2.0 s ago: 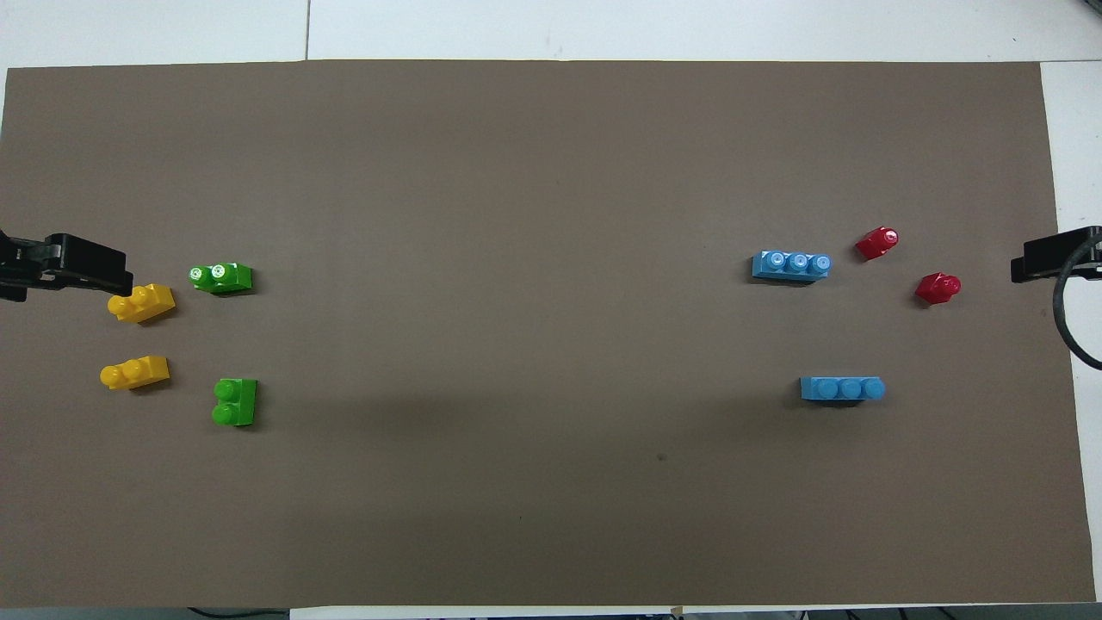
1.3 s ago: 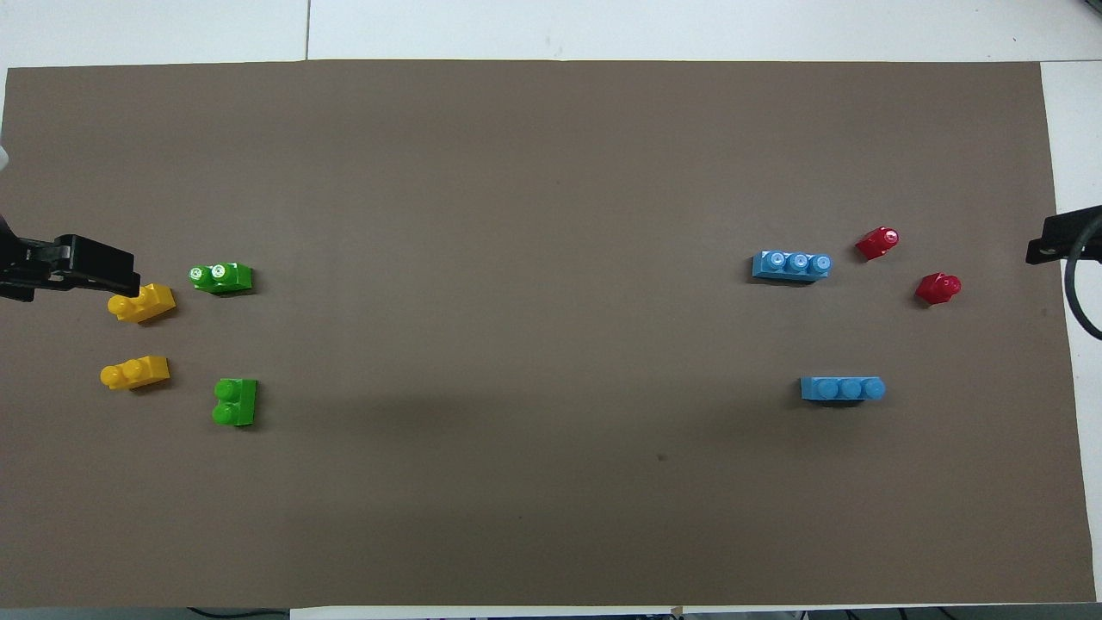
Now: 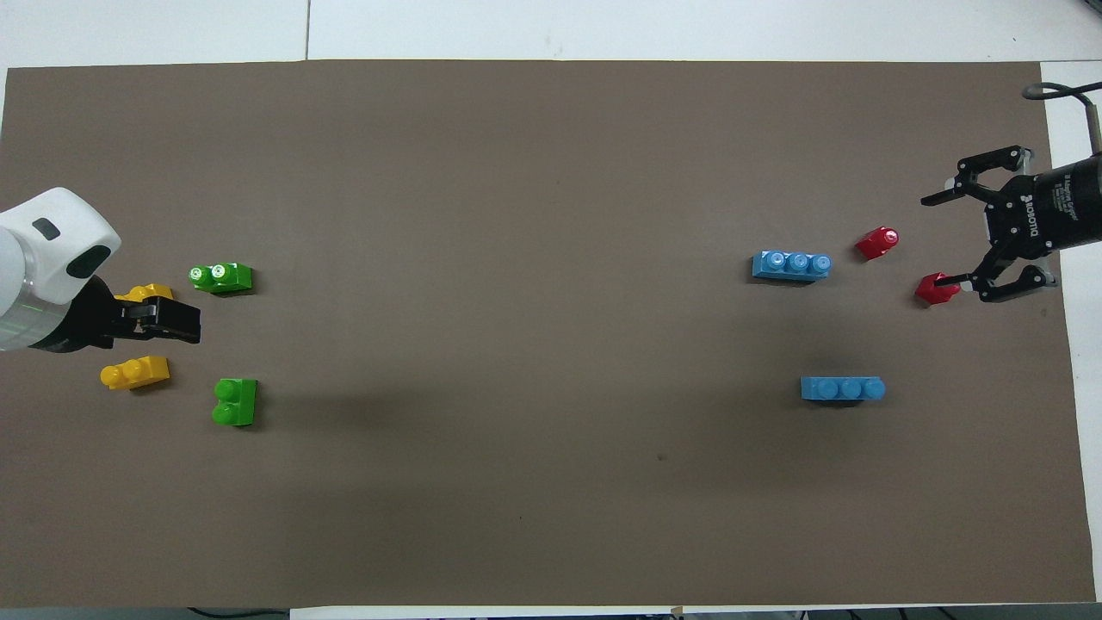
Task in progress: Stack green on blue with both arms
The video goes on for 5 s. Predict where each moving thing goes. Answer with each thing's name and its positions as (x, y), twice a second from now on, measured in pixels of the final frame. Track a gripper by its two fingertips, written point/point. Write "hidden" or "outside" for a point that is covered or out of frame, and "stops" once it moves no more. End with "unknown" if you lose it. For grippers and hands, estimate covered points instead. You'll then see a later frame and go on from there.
green two-stud brick: (234, 401) (234, 401) (234, 401) (234, 401) (234, 401) (234, 401) (234, 401) (237, 400) (202, 363) (222, 334) (257, 329)
blue three-stud brick: (790, 267) (790, 267) (790, 267) (790, 267) (790, 267) (790, 267) (791, 265) (792, 249) (683, 214) (559, 231) (527, 263)
robot's left gripper: (189, 331)/(107, 337) (229, 369)/(155, 373) (252, 387)/(184, 390) (246, 387)/(180, 390) (259, 392)/(197, 395) (260, 395)/(203, 397) (261, 397)/(204, 400) (248, 395)/(222, 396) (212, 356)/(187, 359) (234, 321)/(210, 331) (267, 314)/(246, 329)
robot's right gripper: (939, 280)/(927, 205) (885, 253)/(885, 185) (851, 263)/(852, 200) (832, 270)/(833, 209) (818, 287)/(816, 228) (811, 286)/(812, 232) (806, 275)/(807, 245) (806, 261)/(806, 239) (699, 224)/(698, 199) (569, 245)/(571, 220) (542, 280)/(543, 257)

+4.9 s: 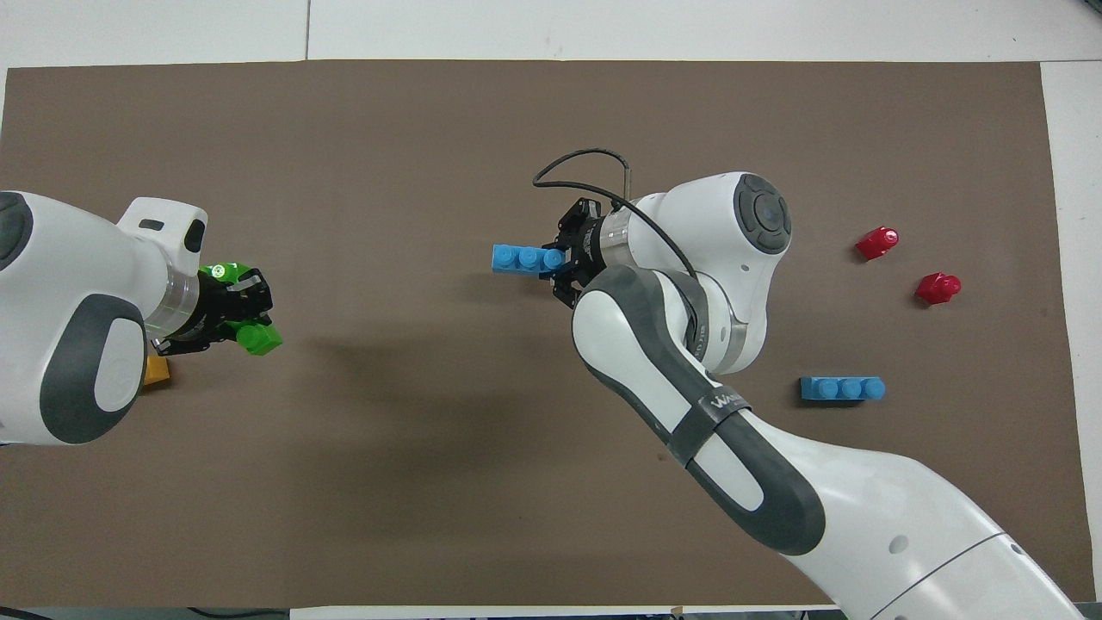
green two-stud brick: (251, 331) (295, 319) (367, 297) (426, 280) (479, 269) (497, 266) (502, 272) (507, 282) stops
blue three-stud brick: (529, 260) (520, 284) (519, 291) stops
robot's left gripper: (262, 316)/(239, 330) (298, 301)/(279, 319) (371, 286)/(360, 310) (425, 275)/(421, 300) (481, 250)/(480, 275) (496, 252)/(497, 276) (500, 262)/(500, 286) (503, 268)/(503, 292) (505, 274)/(504, 297) (505, 274)/(503, 297) (481, 274)/(473, 321)
robot's right gripper: (545, 274)/(547, 251) (539, 296)/(539, 274) stops

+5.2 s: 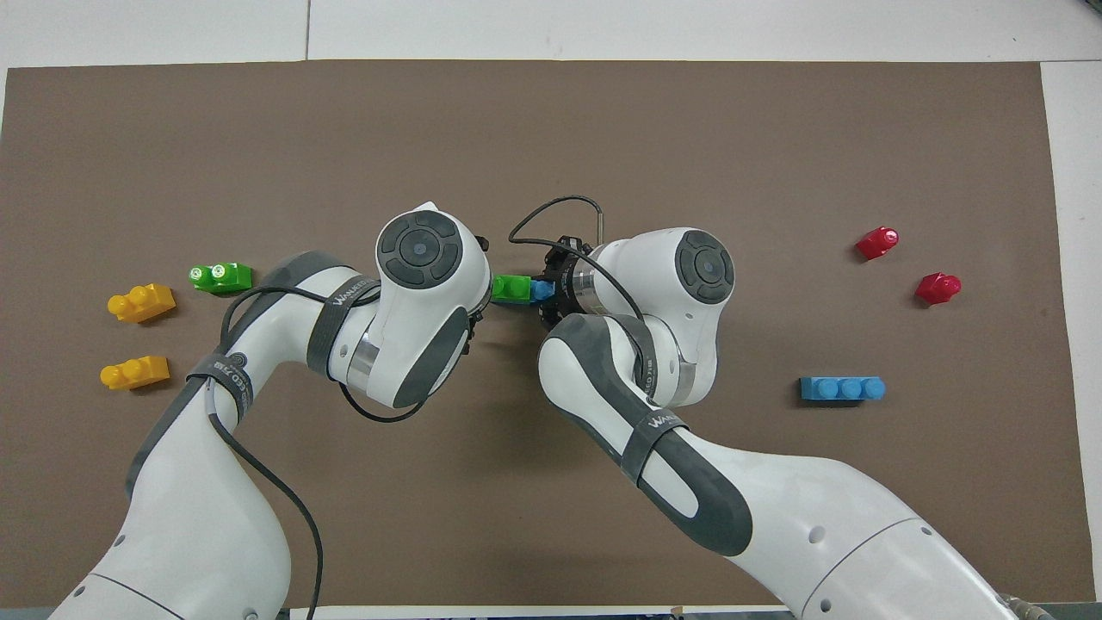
robot's left gripper: (477, 269)/(467, 328) (419, 233)/(403, 300) (313, 223)/(271, 292) (222, 265)/(150, 318) (141, 281)/(57, 330) (146, 260)/(60, 301) (169, 260)/(81, 292) (155, 284)/(61, 309) (157, 286)/(63, 309) (167, 288)/(72, 304) (187, 288)/(92, 302)
robot's right gripper: (537, 302)/(538, 280) (545, 307)/(548, 268) (566, 288)/(571, 245) (663, 253)/(661, 191) (823, 232)/(775, 178) (1015, 238)/(933, 221) (1066, 271)/(974, 261) (1076, 283)/(981, 277) (1081, 293)/(985, 287) stops

